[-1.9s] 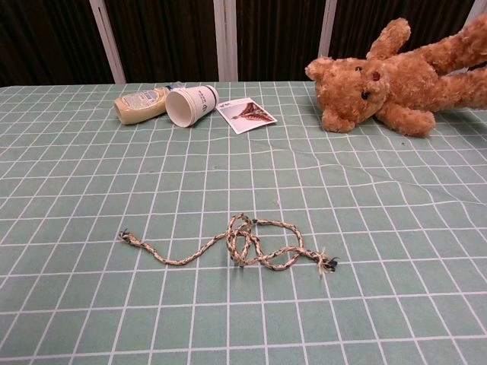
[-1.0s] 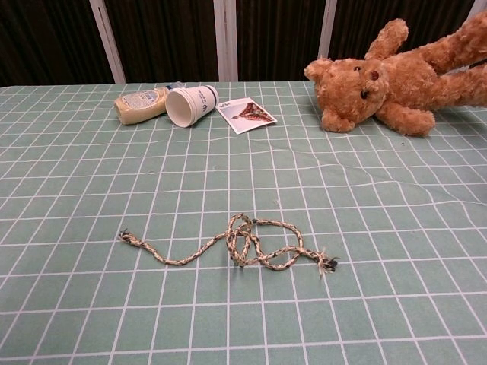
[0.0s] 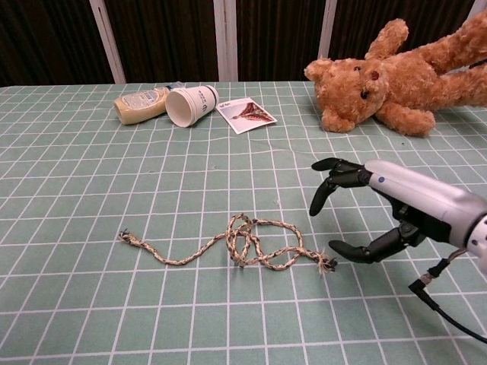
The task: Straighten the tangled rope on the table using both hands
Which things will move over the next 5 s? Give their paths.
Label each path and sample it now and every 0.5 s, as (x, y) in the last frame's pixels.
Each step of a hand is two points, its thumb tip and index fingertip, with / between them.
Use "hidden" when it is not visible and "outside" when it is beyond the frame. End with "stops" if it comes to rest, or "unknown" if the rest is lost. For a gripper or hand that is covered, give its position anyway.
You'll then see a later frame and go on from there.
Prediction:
braided tan rope: (240, 246) (240, 246) (240, 247) (241, 248) (241, 248) (241, 249) (245, 248) (253, 243) (307, 232) (311, 232) (312, 232)
left robot hand: outside outside outside outside outside outside outside outside outside (0, 186)/(8, 148) (100, 211)/(121, 177)
right robot hand: (330, 243)/(312, 214) (318, 264)/(306, 240) (307, 269)/(300, 251) (308, 268)/(311, 258) (308, 269)/(313, 262) (309, 271)/(314, 264) (319, 267)/(324, 263) (345, 230)/(350, 226) (410, 192)/(415, 189) (415, 193)/(420, 189) (418, 194)/(423, 190)

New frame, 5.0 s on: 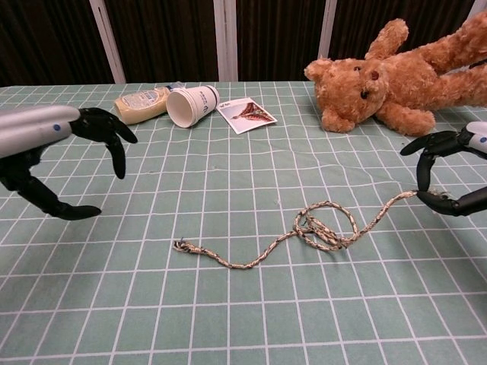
braided tan rope: (312, 232) (313, 231) (317, 231) (320, 230) (320, 230) (319, 227) (298, 219) (257, 212) (246, 216) stops
left robot hand: (100, 211)/(121, 177) (161, 230)/(176, 206) (194, 244)/(203, 226) (202, 252)/(209, 237) (203, 255)/(205, 246) (191, 245)/(191, 239) (129, 203)/(129, 197) (29, 171)/(27, 164) outside outside outside
right robot hand: (418, 194)/(423, 190) (420, 192)/(426, 188) (423, 186)/(428, 183) (424, 184)/(429, 180) (424, 184)/(430, 181) (429, 183)/(435, 179) (458, 172)/(464, 168) outside outside outside outside

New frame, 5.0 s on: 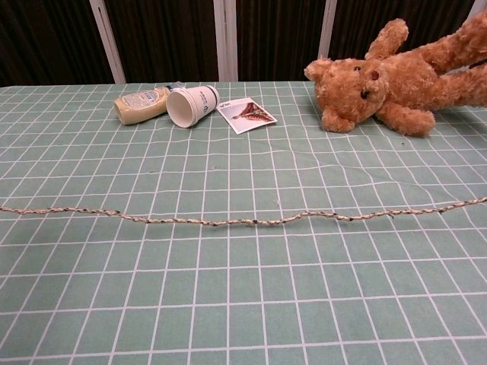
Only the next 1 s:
braided tan rope: (246, 217) (247, 228) (246, 229)

